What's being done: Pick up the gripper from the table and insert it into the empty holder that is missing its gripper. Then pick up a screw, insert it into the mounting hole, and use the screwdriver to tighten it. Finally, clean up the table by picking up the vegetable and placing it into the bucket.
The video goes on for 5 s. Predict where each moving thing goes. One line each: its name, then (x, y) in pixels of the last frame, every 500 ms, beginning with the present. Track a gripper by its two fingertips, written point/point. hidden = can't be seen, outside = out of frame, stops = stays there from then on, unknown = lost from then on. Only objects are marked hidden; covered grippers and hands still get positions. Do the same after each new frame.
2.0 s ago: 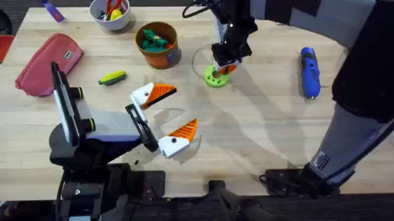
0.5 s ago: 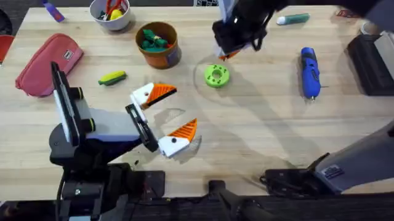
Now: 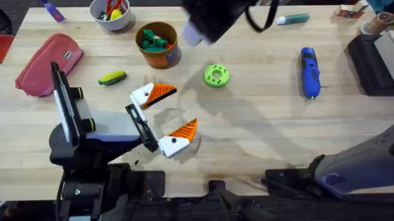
robot's right gripper: (189, 44)/(189, 44) (160, 75)/(160, 75) (144, 84)/(144, 84) (143, 87)/(143, 87) (143, 89)/(143, 89) (144, 87)/(144, 87) (144, 86)/(144, 86) (145, 87)/(145, 87) (146, 89)/(146, 89) stops

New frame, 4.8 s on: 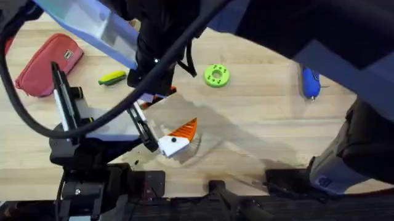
small black screw: hidden hidden hidden (147, 93) (147, 93) (147, 93) (155, 109) stops
robot's left gripper: (178, 92)/(197, 120) (178, 92)/(198, 120) (178, 92)/(198, 120) (178, 92)/(198, 120) (178, 92)/(198, 120) (178, 92)/(197, 120) (187, 105)/(187, 105) stops
robot's right gripper: (147, 91)/(147, 91) (144, 105)/(154, 70) (143, 76)/(163, 43) (216, 51)/(246, 33) (253, 46)/(288, 38) (250, 49)/(284, 42) (279, 54)/(313, 57) (319, 47)/(355, 54) (309, 60)/(339, 61) (298, 66)/(323, 67) (310, 66)/(310, 66)

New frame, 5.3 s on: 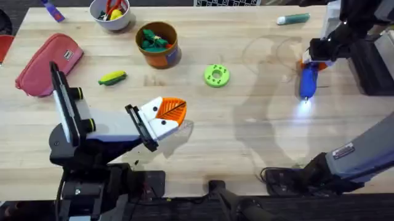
blue electric screwdriver: (310, 73) (286, 45) (263, 18) (224, 4) (162, 22) (126, 39) (120, 48) (119, 53) (117, 52) (122, 53) (124, 52)
small metal screwdriver bit: (306, 101) (281, 75) (255, 48) (214, 40) (173, 79) hidden hidden hidden hidden hidden hidden
robot's right gripper: (310, 64)/(310, 64) outside outside outside outside (91, 19)/(91, 19) (103, 36)/(103, 36) (104, 46)/(104, 46) (104, 51)/(104, 51) (112, 55)/(112, 55) (113, 55)/(113, 55)

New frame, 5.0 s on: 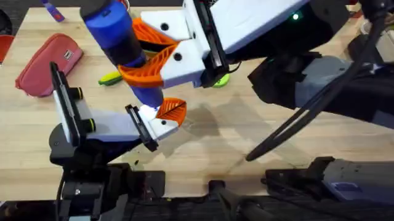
blue electric screwdriver: (124, 52) (121, 55) (121, 54) (121, 53) (121, 53) (121, 53) (120, 53) (120, 54) (126, 53) (153, 43) (181, 33)
robot's right gripper: (113, 55)/(113, 55) (111, 59)/(111, 59) (110, 56)/(110, 56) (109, 53)/(109, 53) (109, 54)/(109, 54) (109, 54)/(109, 54) (109, 55)/(109, 55) (110, 55)/(110, 55) (107, 54)/(107, 54) (78, 2)/(78, 2) (133, 27)/(133, 27)

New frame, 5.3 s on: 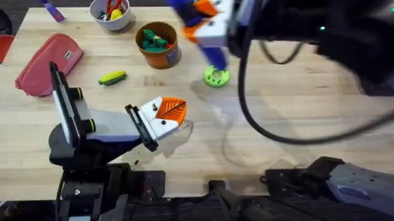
small black screw: (155, 109) (155, 109) (152, 103) (146, 94) (104, 88) hidden hidden hidden hidden hidden hidden
blue electric screwdriver: (197, 28) (252, 60) (273, 73) stops
small metal screwdriver bit: (154, 106) (154, 106) (151, 101) (145, 91) (101, 85) hidden hidden hidden hidden hidden hidden
robot's left gripper: (187, 105)/(187, 105) (187, 105)/(187, 105) (187, 105)/(187, 105) (177, 91)/(197, 119) (142, 82)/(173, 95) (94, 76)/(135, 78) (92, 70)/(131, 77) (80, 62)/(110, 81) (94, 72)/(112, 91) (105, 73)/(119, 90) (115, 79)/(117, 81)
robot's right gripper: (198, 21)/(198, 21) (256, 65)/(256, 65) (259, 80)/(260, 59) (254, 55)/(274, 26) (257, 26)/(295, 11) (259, 22)/(298, 11) stops

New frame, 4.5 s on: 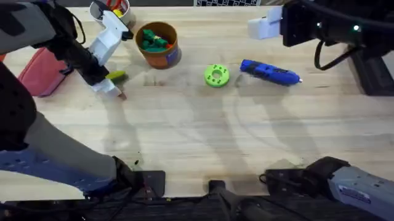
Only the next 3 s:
yellow and green toy corn: (113, 78) (114, 78) (111, 69) (103, 27) (132, 5) (143, 15) (154, 25)
robot's left gripper: (105, 73)/(119, 90) (115, 79)/(117, 81) (115, 77)/(116, 79) (104, 26)/(106, 27) (155, 16)/(156, 16) (150, 24)/(169, 30) (131, 2)/(162, 11)

